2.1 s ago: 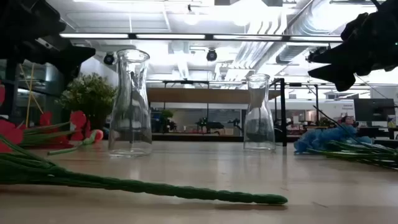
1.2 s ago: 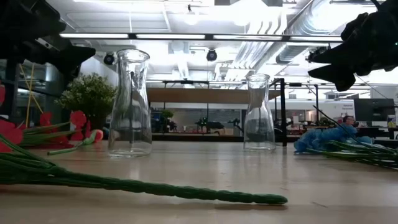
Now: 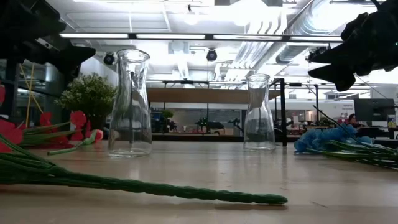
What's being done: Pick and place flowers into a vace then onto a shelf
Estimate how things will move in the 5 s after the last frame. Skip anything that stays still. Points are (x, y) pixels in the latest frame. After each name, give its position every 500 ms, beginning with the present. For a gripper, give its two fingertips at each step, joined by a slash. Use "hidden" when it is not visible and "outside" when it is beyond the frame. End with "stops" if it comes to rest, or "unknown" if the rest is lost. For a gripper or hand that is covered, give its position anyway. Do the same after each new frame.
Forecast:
robot's left gripper: (102, 58)/(72, 34) (101, 60)/(72, 33) (102, 23)/outside outside outside outside outside outside outside outside outside
robot's right gripper: (316, 60)/(310, 72) (316, 58)/(309, 70) outside/(313, 17) outside outside outside outside/(334, 3) (341, 40)/(355, 46) (348, 82)/(367, 84) (339, 99)/(359, 101) (323, 102)/(342, 104)

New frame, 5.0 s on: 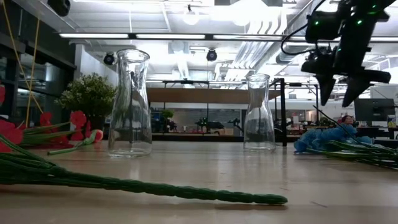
red tulip: hidden hidden hidden hidden hidden hidden hidden hidden hidden (338, 112) (338, 71)
robot's right gripper: (323, 102)/(342, 104) (325, 122)/(343, 121) (324, 132)/(341, 130) (325, 131)/(343, 130) (331, 145)/(351, 146) (327, 142)/(346, 142) (330, 142)/(340, 142) (334, 141)/(334, 141) (329, 133)/(330, 133) (321, 104)/(321, 104) (324, 55)/(324, 55)

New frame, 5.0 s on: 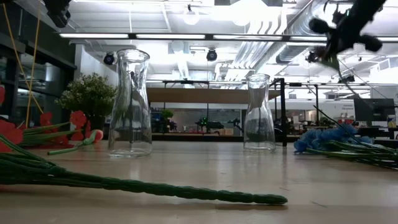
red tulip: (338, 71) (333, 21) (317, 3) (297, 1) (276, 1) (267, 2) (262, 3) (267, 9) (266, 17) (262, 28) (262, 38)
robot's left gripper: outside outside outside outside outside (95, 9)/outside stops
robot's right gripper: (324, 55)/(324, 55) (326, 8)/(326, 8) outside outside outside outside outside outside outside outside outside

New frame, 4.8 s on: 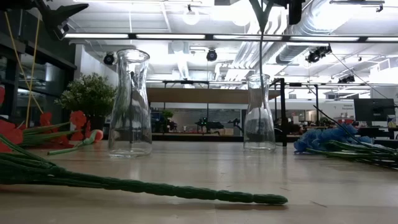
red tulip: (262, 35) (262, 43) (262, 45) (263, 47) (264, 55) (243, 61) (239, 62) stops
robot's right gripper: outside outside outside/(256, 3) outside/(256, 7) outside/(258, 12) outside/(260, 16) outside/(273, 8) outside outside outside outside

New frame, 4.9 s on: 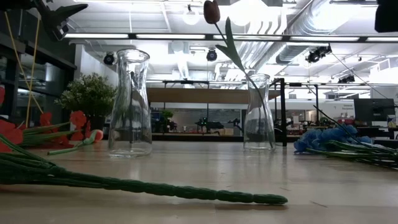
robot's left gripper: (95, 11)/outside (95, 11)/outside (93, 20)/outside (93, 23)/outside stops

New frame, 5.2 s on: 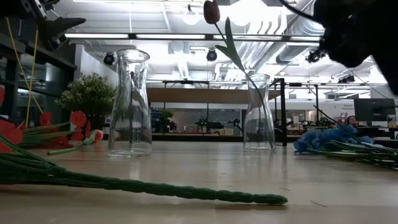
blue flower bouquet: (347, 146) (347, 146) (347, 146) (349, 146) (344, 146) (337, 146) (330, 146) (330, 145) (335, 140) (341, 134) (346, 133)
robot's right gripper: (397, 99)/outside (364, 109)/(393, 119) (369, 118)/(397, 126) (384, 162)/outside outside outside outside outside outside outside (394, 170)/(396, 170)

